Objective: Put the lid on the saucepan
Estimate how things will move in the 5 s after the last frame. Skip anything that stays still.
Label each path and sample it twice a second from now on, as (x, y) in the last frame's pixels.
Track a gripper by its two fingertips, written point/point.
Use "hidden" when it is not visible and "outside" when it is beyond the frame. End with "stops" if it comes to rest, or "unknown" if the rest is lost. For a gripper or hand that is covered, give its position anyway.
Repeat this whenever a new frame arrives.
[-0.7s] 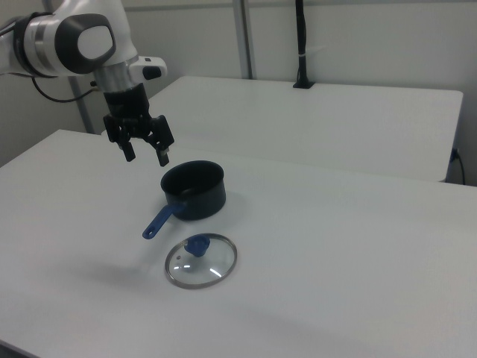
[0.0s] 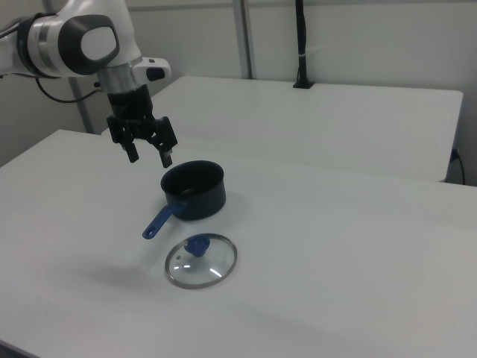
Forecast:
glass lid with blue knob: (200, 260) (200, 260) (200, 260) (200, 260) (200, 260) (200, 260) (202, 253) (215, 219) (216, 195) (201, 181) (191, 172)
gripper: (168, 165)/(138, 161) (193, 177)/(159, 173) (215, 222)/(177, 222) (219, 247)/(183, 246) (215, 244)/(180, 244) (210, 248)/(184, 247) (210, 250)/(188, 249) (225, 224)/(204, 222) (218, 176)/(199, 172) (198, 156)/(181, 152) (196, 165)/(179, 160)

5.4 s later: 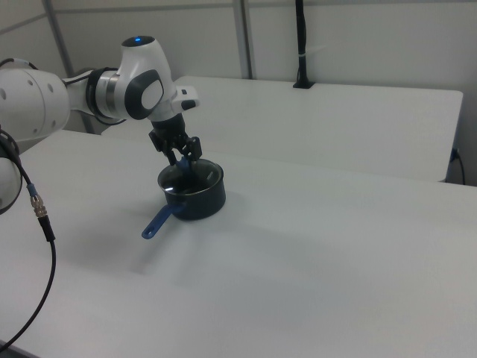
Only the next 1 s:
gripper: (194, 170)/(176, 164) (199, 160)/(174, 153) (178, 156)/(151, 149)

